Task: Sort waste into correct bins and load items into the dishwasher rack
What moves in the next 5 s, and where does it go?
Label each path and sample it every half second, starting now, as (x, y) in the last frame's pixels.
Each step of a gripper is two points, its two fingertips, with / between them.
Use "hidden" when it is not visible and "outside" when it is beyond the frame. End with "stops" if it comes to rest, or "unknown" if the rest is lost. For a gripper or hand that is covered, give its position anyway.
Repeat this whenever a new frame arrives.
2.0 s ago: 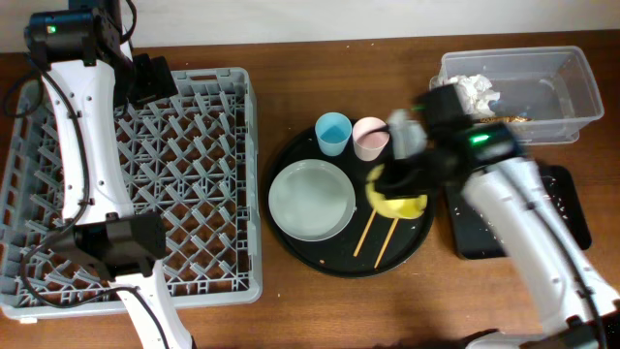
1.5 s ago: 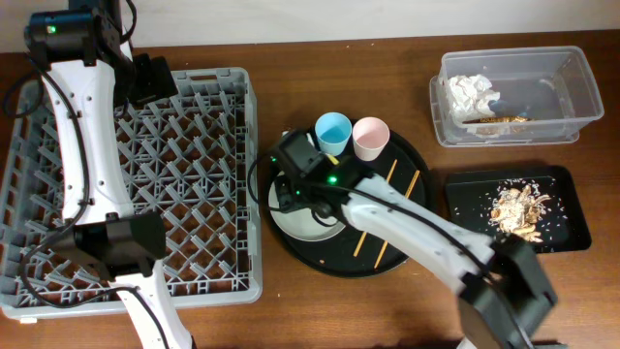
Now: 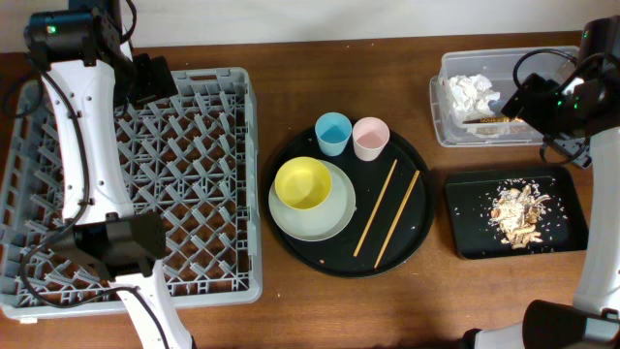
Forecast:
yellow bowl: (303, 183) (303, 183) (303, 183) (303, 183) (303, 183) (302, 179) (293, 160) (275, 144) (219, 140) (163, 136) (184, 144)
robot's left gripper: (116, 110)/(168, 92) (167, 106)/(210, 81) (238, 156)/(283, 151) (248, 161)/(293, 157) (317, 194)/(350, 205) (320, 201)/(333, 206) (326, 192)/(326, 192) (301, 135)/(301, 135) (198, 105)/(198, 105) (180, 115)/(180, 115) (189, 126)/(189, 126)

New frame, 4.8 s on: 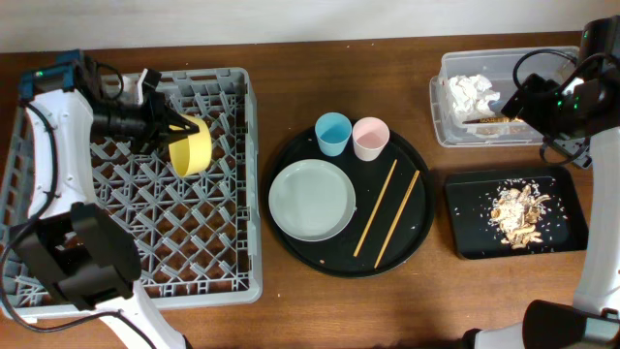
yellow bowl: (191, 146) (174, 141) (173, 147) (158, 163) (126, 176) (108, 186) (109, 190) (109, 190) (109, 193) (106, 207) (106, 210)
robot's left gripper: (198, 128)/(198, 128) (168, 123)/(168, 123) (172, 128)/(172, 128) (159, 136)/(159, 136) (129, 156)/(132, 147) (92, 198)/(97, 162) (52, 186)/(53, 182) (99, 143)/(99, 143) (102, 174)/(102, 174) (59, 217)/(59, 217) (120, 158)/(125, 153)

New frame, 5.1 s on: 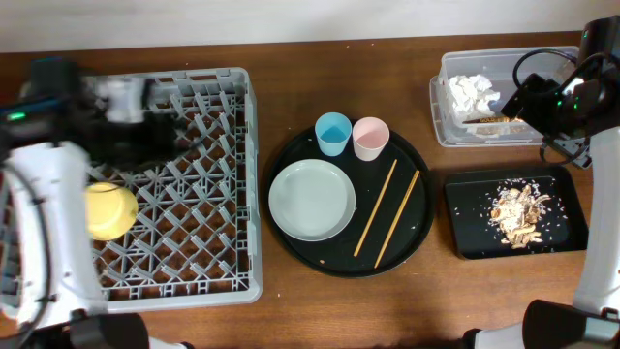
wooden chopstick: (397, 219) (397, 219) (397, 219) (397, 219) (397, 219) (386, 210) (371, 142) (240, 113) (239, 126) (241, 145) (242, 151)
robot's left gripper: (176, 150)/(201, 139) (356, 164)/(391, 199) (398, 208)/(408, 217) (397, 206)/(408, 212) (395, 215)/(405, 222) (396, 217)/(396, 217) (370, 153)/(370, 153) (242, 106)/(242, 106) (239, 123)/(239, 123) (213, 131)/(251, 131) (323, 152)/(348, 155)

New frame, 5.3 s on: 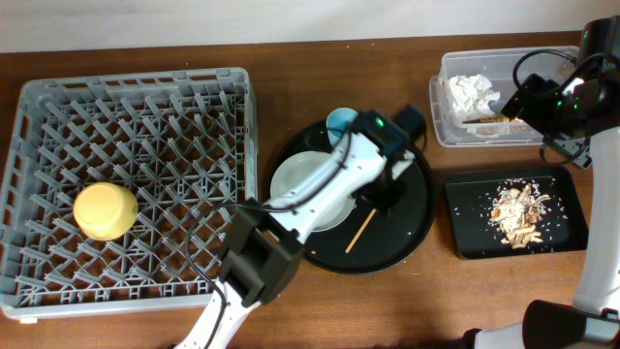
wooden chopstick: (375, 208) (375, 208) (377, 210) (380, 212) (379, 213) (388, 198) (325, 112) (282, 115) (250, 139) (238, 149) (238, 150)
robot's left gripper: (366, 200)/(387, 213) (368, 204)/(385, 216) (376, 211)/(385, 218) (379, 214)/(381, 216) (378, 215)/(382, 218) (380, 216)/(380, 216) (333, 91)/(333, 91) (240, 114)/(240, 114) (226, 133)/(247, 134) (252, 111)/(275, 110) (377, 141)/(396, 151)

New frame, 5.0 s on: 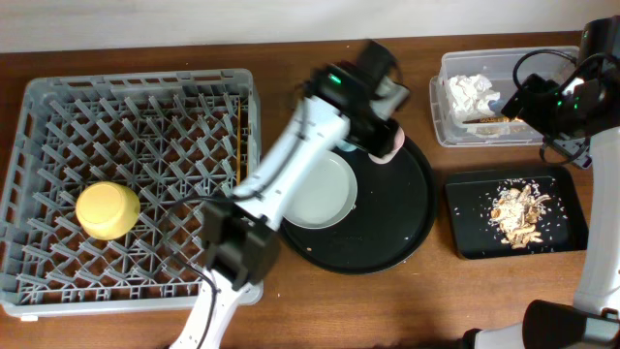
wooden chopstick: (245, 152) (245, 152) (245, 152) (245, 152) (245, 152) (245, 152) (245, 152) (245, 152) (245, 152) (245, 159) (246, 169)
wooden chopstick: (238, 150) (238, 150) (238, 150) (238, 150) (238, 150) (238, 150) (238, 150) (238, 150) (238, 150) (239, 157) (240, 167)
pink cup: (385, 141) hidden hidden hidden hidden hidden hidden (221, 121) (196, 125) (169, 131) (168, 139)
grey dishwasher rack: (136, 190) (136, 190) (136, 190) (136, 190) (136, 190) (136, 190) (136, 190) (136, 190) (136, 190) (134, 195) (133, 203)
robot's left gripper: (377, 141)/(396, 151) (396, 140)/(411, 155) (391, 151)/(405, 166) (396, 158)/(396, 158) (396, 99)/(396, 99) (220, 78)/(220, 78) (229, 95)/(229, 95) (208, 108)/(208, 107) (192, 123)/(198, 113) (177, 129)/(183, 121) (167, 117)/(171, 111)

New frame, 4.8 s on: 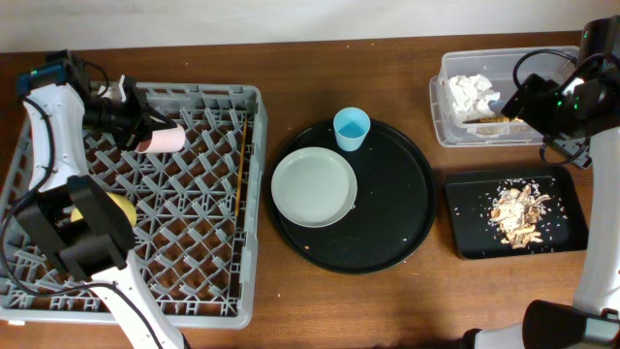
yellow bowl: (104, 220) (104, 220) (104, 220) (104, 220) (104, 220) (104, 220) (104, 220) (104, 220) (104, 220) (104, 220) (112, 211)
pink cup: (162, 139) (177, 139) (193, 139) (198, 138) (208, 140) (228, 148) (228, 149) (228, 149) (228, 149) (228, 149) (232, 138)
robot's left gripper: (175, 125)/(176, 125) (167, 117)/(171, 112) (183, 118)/(183, 118) (193, 130)/(193, 130) (200, 135)/(200, 135) (236, 137)/(236, 137) (267, 152)/(267, 152) (252, 153)/(262, 155) (244, 162)/(264, 165) (253, 167)/(258, 167) (260, 150)/(262, 150)

